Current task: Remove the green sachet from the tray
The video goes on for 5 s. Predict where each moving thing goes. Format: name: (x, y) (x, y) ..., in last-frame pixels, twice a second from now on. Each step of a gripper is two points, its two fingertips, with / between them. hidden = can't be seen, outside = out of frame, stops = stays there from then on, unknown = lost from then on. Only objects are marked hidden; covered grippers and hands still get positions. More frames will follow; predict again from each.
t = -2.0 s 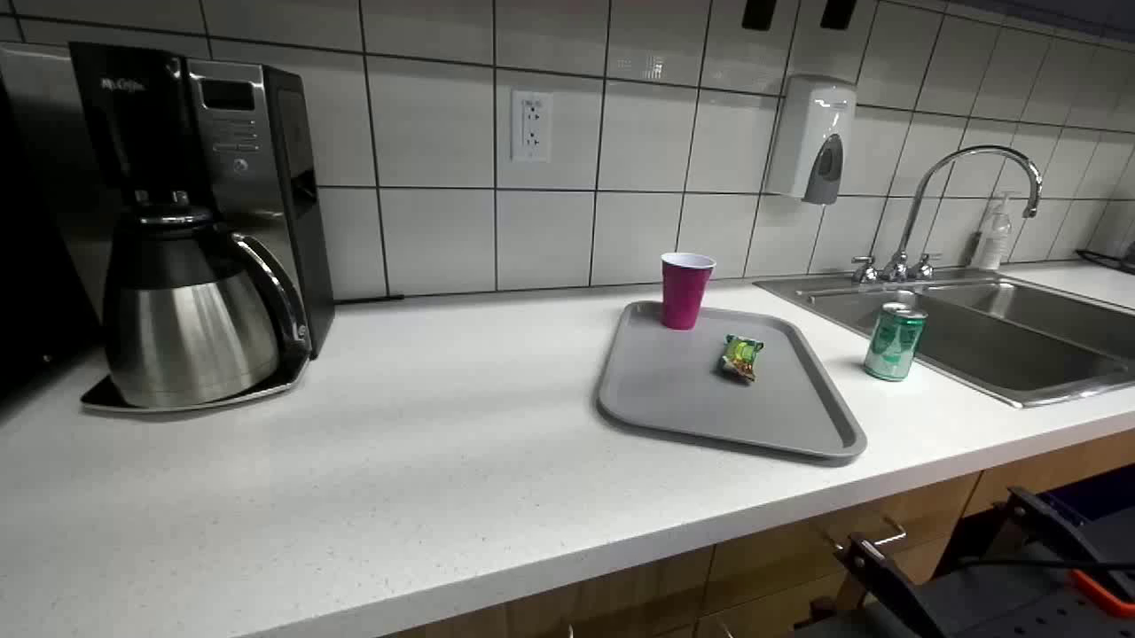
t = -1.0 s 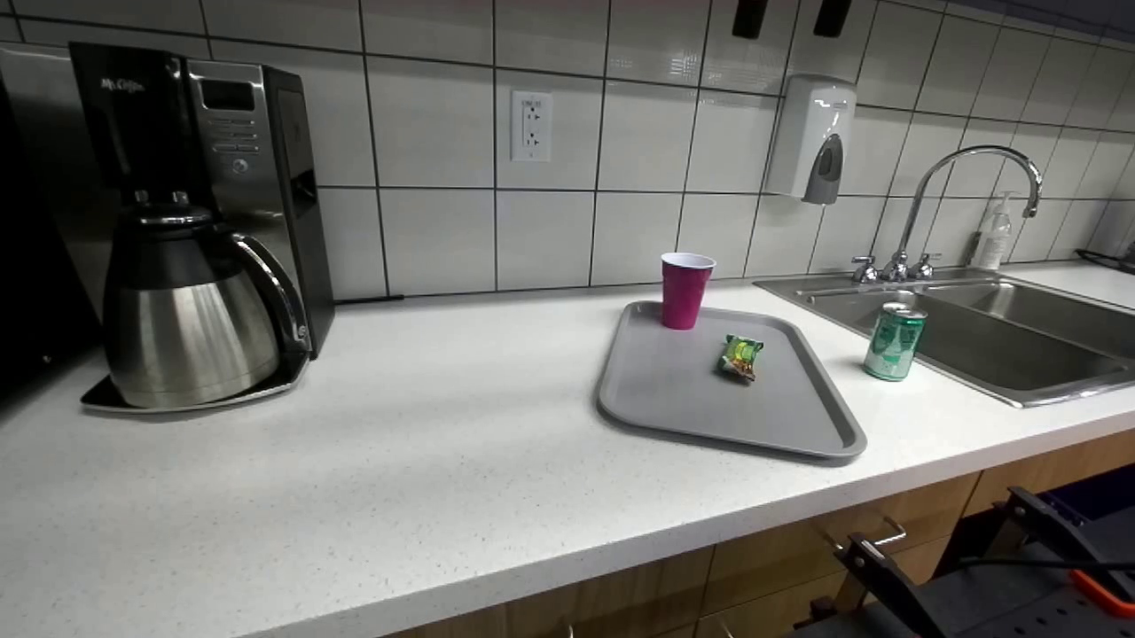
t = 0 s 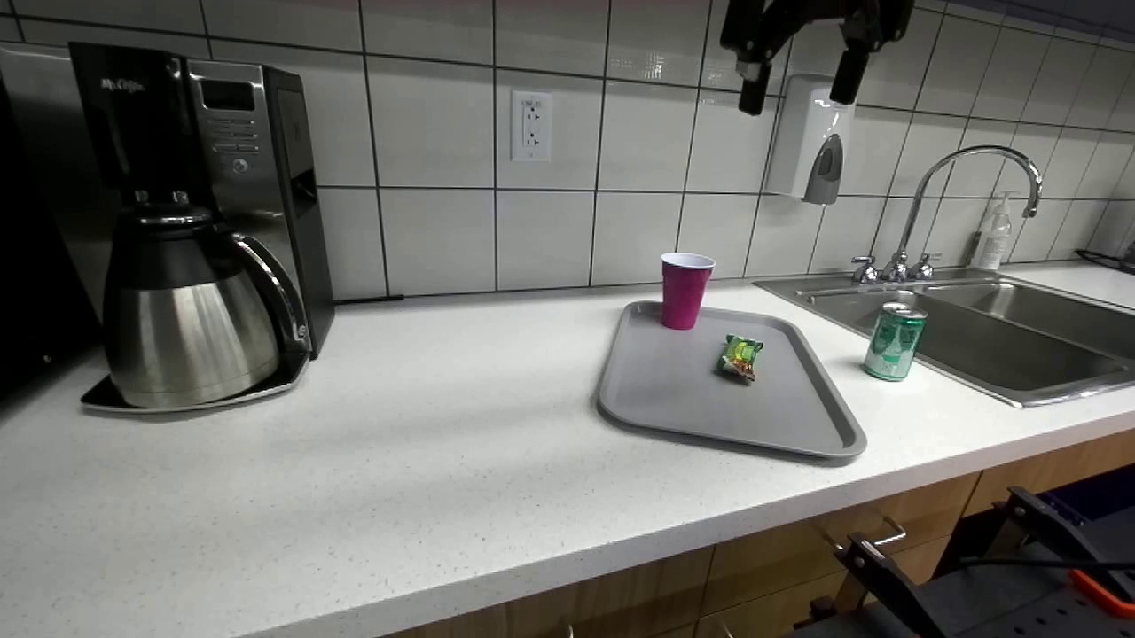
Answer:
gripper: (834, 99)/(753, 111) (845, 135)/(759, 145) (848, 175)/(759, 184) (844, 212)/(754, 221) (829, 237)/(742, 246) (811, 259)/(732, 261) (797, 283)/(724, 280) (778, 307)/(710, 301) (760, 326)/(698, 318) (752, 342)/(693, 333) (759, 348)/(702, 338)

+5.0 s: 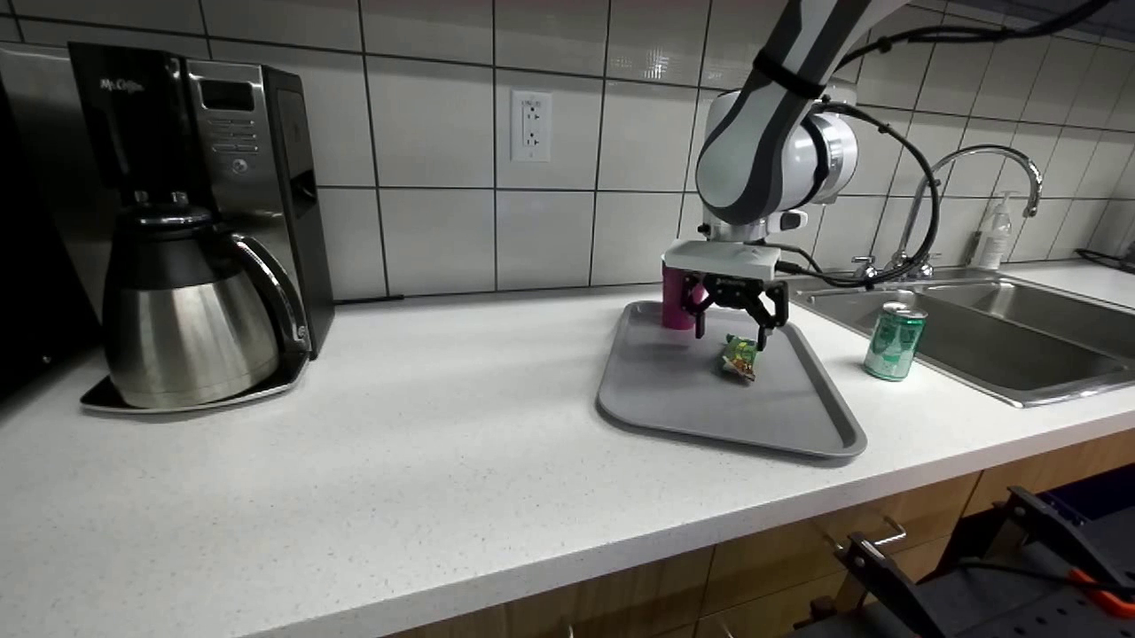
green sachet: (740, 356) (737, 356) (735, 355) (731, 354) (706, 342) (680, 331) (632, 328) (588, 337) (544, 346) (508, 359) (501, 382)
gripper: (759, 348)/(702, 338) (765, 353)/(708, 343) (761, 361)/(713, 352) (750, 360)/(724, 355) (733, 354)/(707, 349) (696, 336)/(670, 331) (652, 332)/(625, 328) (594, 330)/(565, 327) (548, 338)/(518, 336) (523, 363)/(492, 362) (516, 383)/(486, 384)

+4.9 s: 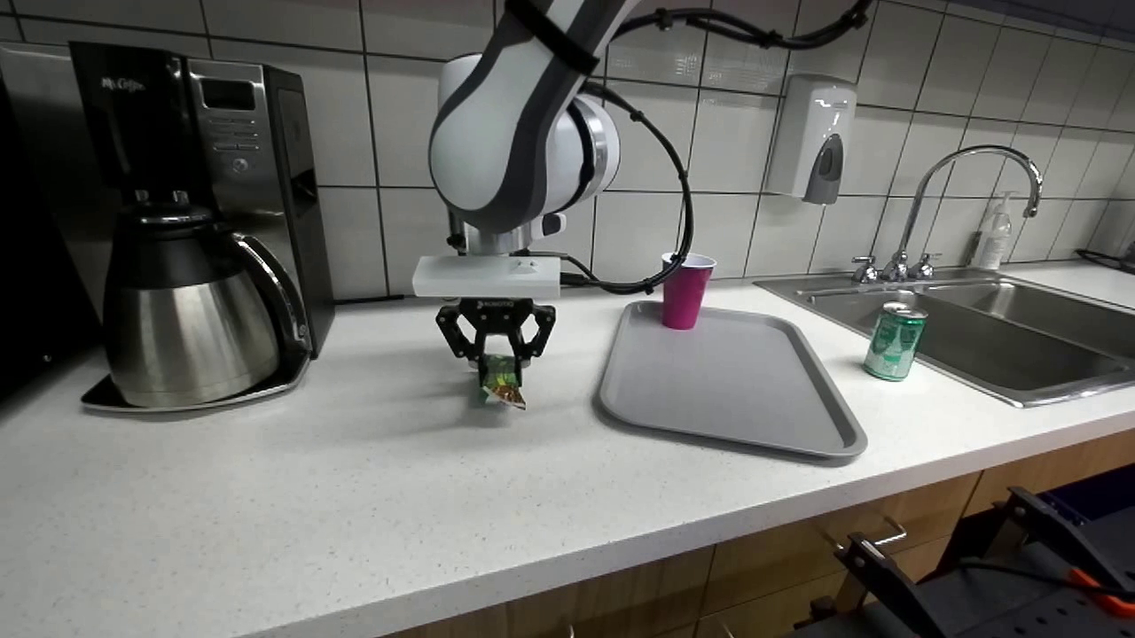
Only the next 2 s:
gripper: (517, 382)/(486, 383) (525, 378)/(471, 381) (524, 344)/(456, 345) (542, 314)/(471, 313) (592, 305)/(519, 306)

